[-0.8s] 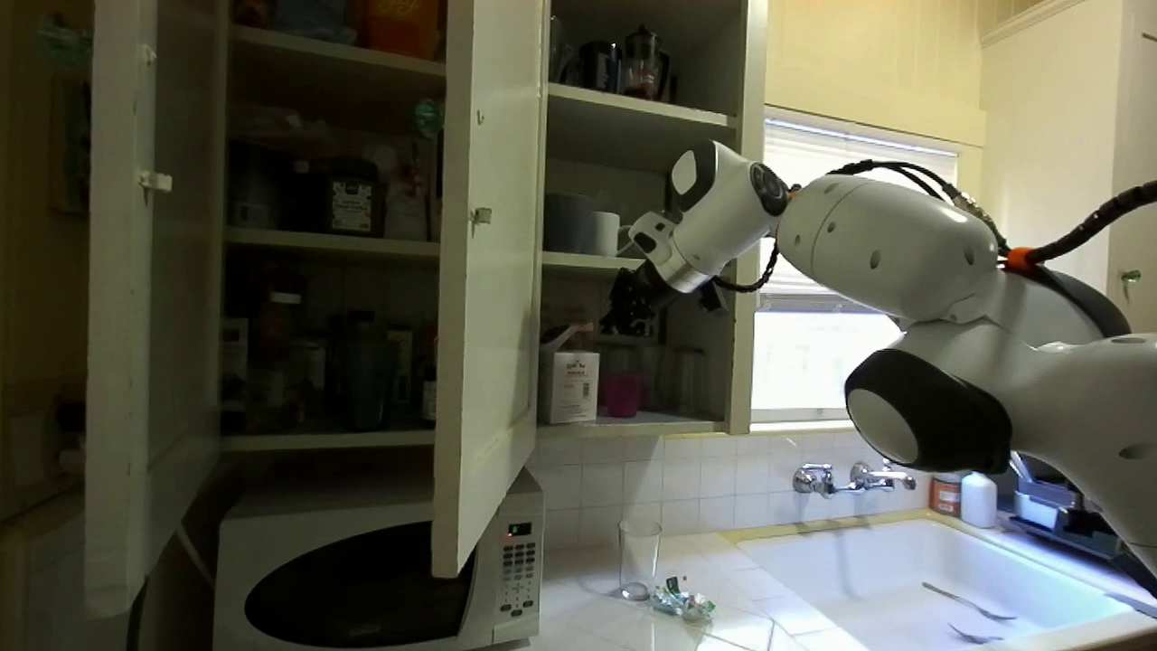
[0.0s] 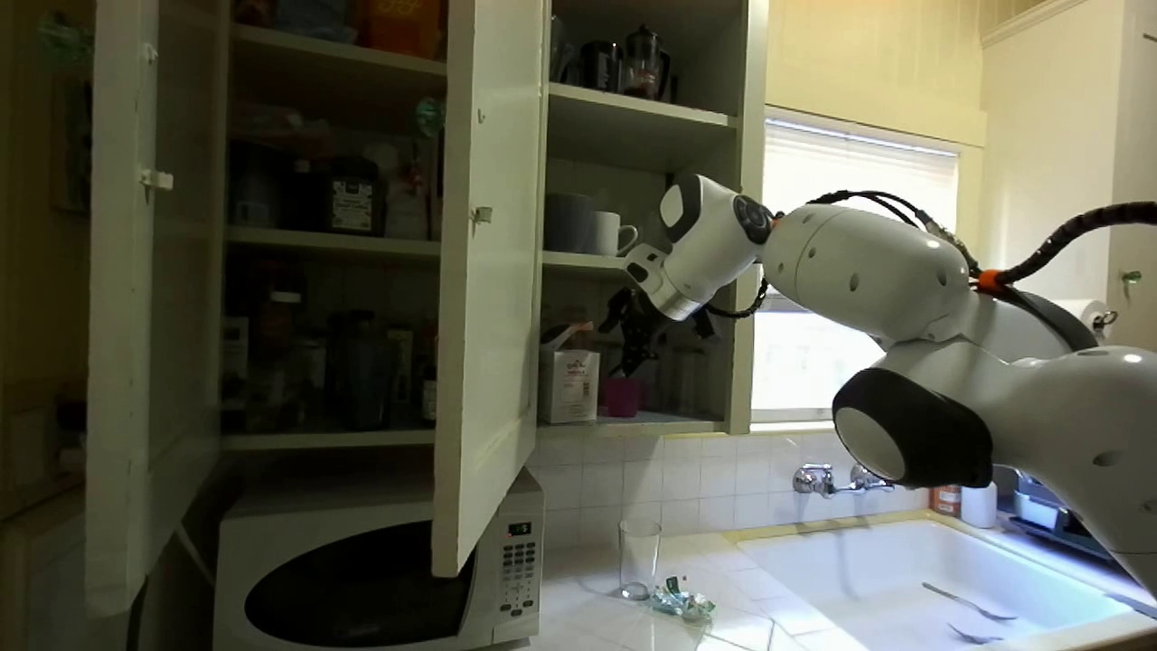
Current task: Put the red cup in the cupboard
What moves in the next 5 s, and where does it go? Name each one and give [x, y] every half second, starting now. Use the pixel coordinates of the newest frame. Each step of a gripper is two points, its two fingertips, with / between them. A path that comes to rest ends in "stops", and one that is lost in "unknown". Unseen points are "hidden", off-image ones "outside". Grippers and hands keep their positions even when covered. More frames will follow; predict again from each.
white cardboard box: [569, 383] [569, 383] [569, 383] [569, 383] [572, 385] [583, 379] [597, 371] [609, 368] [610, 433] [670, 516] [732, 569]
gripper: [604, 334]/[615, 375] [595, 345]/[603, 387] [581, 354]/[588, 396] [582, 358]/[585, 377] [591, 365]/[591, 366] [597, 331]/[598, 333] [628, 314]/[629, 315] [637, 336]/[638, 337] [632, 396]/[632, 397] [695, 474]/[695, 476] [770, 555]/[770, 557]

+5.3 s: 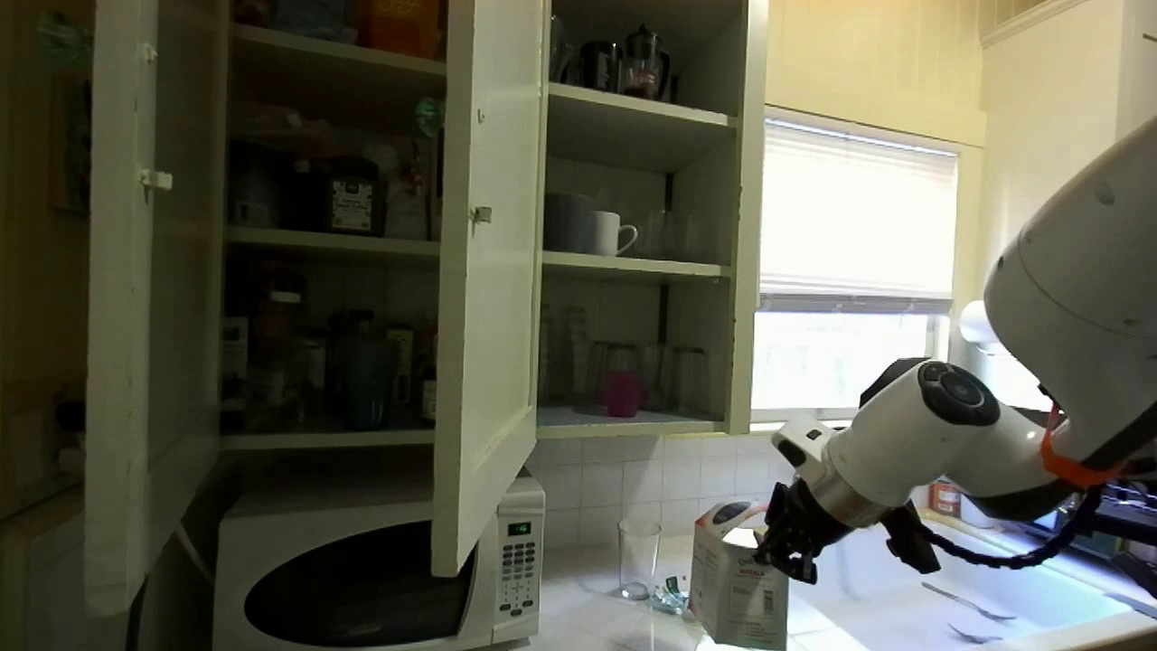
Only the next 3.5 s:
white cardboard box: [739, 586] [682, 596] [651, 600] [622, 588] [599, 580] [594, 594] stops
gripper: [761, 563]/[761, 564] [697, 572]/[697, 573] [662, 579]/[662, 581] [630, 563]/[630, 565] [603, 548]/[603, 550] [589, 527]/[591, 556] [664, 564]/[677, 627] [736, 526]/[731, 582]

